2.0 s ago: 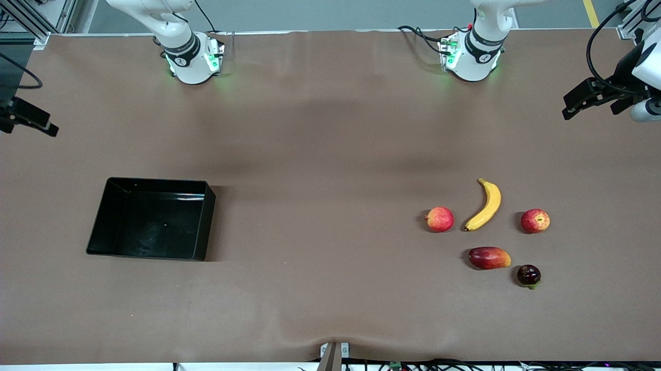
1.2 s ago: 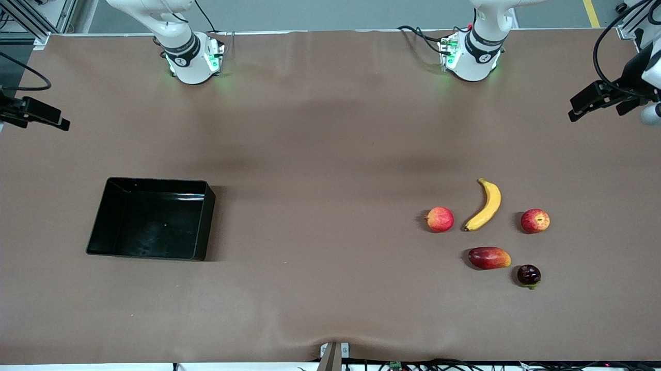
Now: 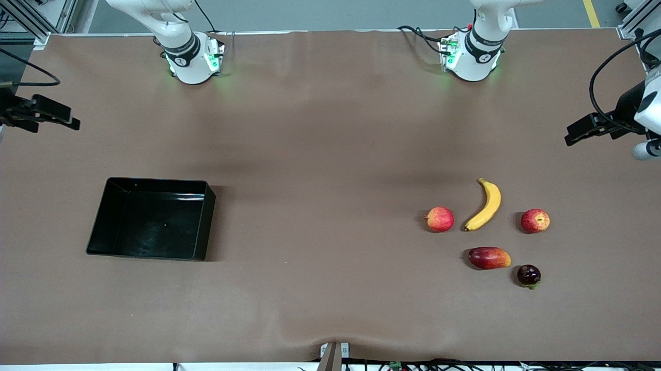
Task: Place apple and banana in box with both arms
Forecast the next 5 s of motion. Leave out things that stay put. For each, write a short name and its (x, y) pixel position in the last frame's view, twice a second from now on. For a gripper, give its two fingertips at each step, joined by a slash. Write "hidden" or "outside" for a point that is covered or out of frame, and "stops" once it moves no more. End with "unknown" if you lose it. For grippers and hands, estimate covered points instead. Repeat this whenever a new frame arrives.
black box: (152, 218) (152, 218) (152, 218) (152, 218) (152, 218) (152, 218) (152, 219) (153, 221) (175, 222) (230, 213) (288, 205)
robot's left gripper: (568, 142)/(608, 136) (565, 148)/(606, 141) (564, 170)/(600, 162) (553, 191)/(585, 183) (544, 204)/(573, 196) (537, 211)/(565, 204) (536, 215)/(562, 208) (529, 220)/(555, 213) (524, 221)/(549, 215) (525, 224)/(546, 219) (525, 225)/(545, 221)
robot's right gripper: (39, 128)/(77, 126) (45, 134)/(83, 131) (67, 163)/(102, 162) (73, 201)/(103, 204) (78, 224)/(107, 226) (88, 219)/(115, 221) (100, 214)/(113, 215) (105, 217)/(106, 217) (124, 223)/(126, 223) (178, 221)/(180, 221) (246, 204)/(248, 204)

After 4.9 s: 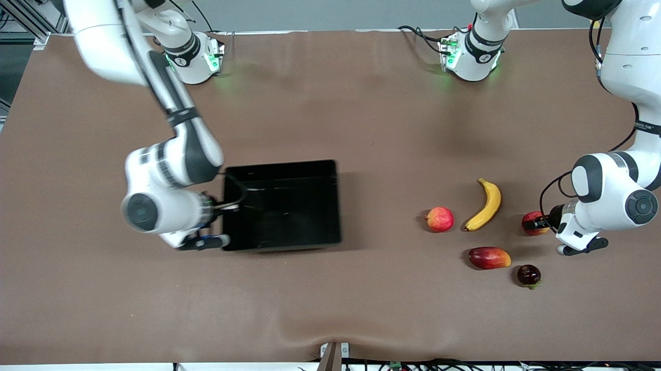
black box: (281, 205) (309, 203) (338, 202) (350, 201) stops
red apple: (536, 223) (519, 223) (502, 223) (469, 216) (422, 204) hidden hidden hidden (375, 203) stops
robot's left gripper: (526, 225)/(546, 220) (529, 233)/(551, 230) (500, 228)/(524, 225) (457, 219)/(479, 213) (404, 204)/(427, 196) (374, 199)/(395, 191) (365, 202)/(385, 194) (363, 205)/(383, 197) (363, 216)/(388, 205) (407, 241)/(437, 230) (454, 239)/(487, 231)
robot's right gripper: (226, 208)/(227, 208) (293, 193)/(294, 193) (295, 191)/(305, 192) (278, 196)/(305, 200) (251, 206)/(281, 208) (233, 210)/(264, 207) (188, 208)/(218, 203) (138, 190)/(171, 185) (72, 161)/(109, 159) (46, 132)/(85, 134) (36, 128)/(76, 132)

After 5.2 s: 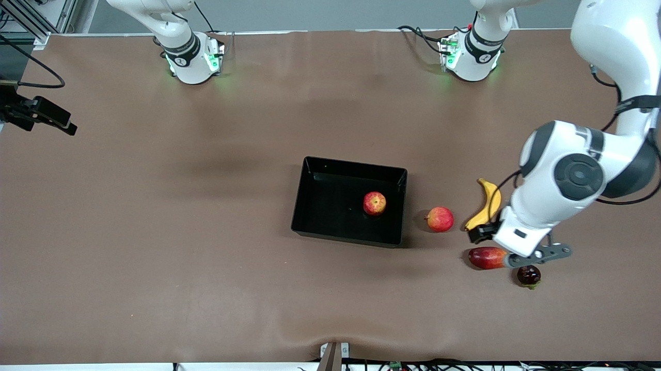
yellow banana: (487, 205) (487, 205) (487, 205) (487, 205) (487, 205) (487, 205) (489, 208) (497, 206) (465, 203) (391, 192) (350, 192)
robot's left gripper: (478, 240)/(512, 233) (515, 233)/(550, 232) (514, 224)/(547, 225) (502, 211)/(532, 217) (491, 202)/(518, 213) (481, 201)/(500, 210) (489, 207)/(499, 212) (500, 202)/(512, 209) (464, 199)/(478, 204) (391, 186)/(404, 187) (352, 183)/(364, 184)
robot's right gripper: (34, 127)/(74, 131) (33, 123)/(72, 127) (30, 121)/(69, 125) (41, 115)/(80, 117) (47, 118)/(86, 120) (48, 120)/(87, 122) (45, 126)/(84, 127) (41, 132)/(81, 134) (40, 137)/(80, 139) (37, 141)/(78, 143) (38, 152)/(78, 155)

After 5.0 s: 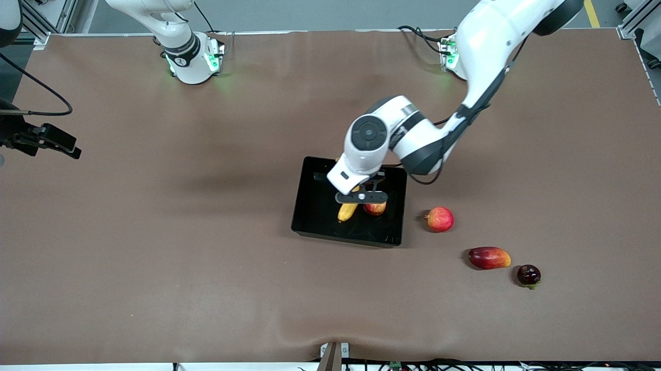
yellow banana: (349, 192) (337, 195) (332, 199) stops
robot's left gripper: (351, 183)/(363, 183) (337, 188)/(349, 188) (332, 193)/(344, 192) (335, 210)/(363, 208) (407, 232)/(441, 228) (484, 229)/(522, 221) (524, 191)/(569, 186) (541, 140)/(586, 138) (552, 109)/(597, 109) (549, 111)/(594, 111) (553, 123)/(598, 122)
robot's right gripper: (38, 152)/(78, 155) (41, 153)/(81, 156) (43, 153)/(83, 155) (51, 150)/(91, 151) (53, 150)/(93, 151) (55, 150)/(95, 150) (55, 150)/(95, 150) (55, 148)/(95, 149) (43, 137)/(84, 138) stops

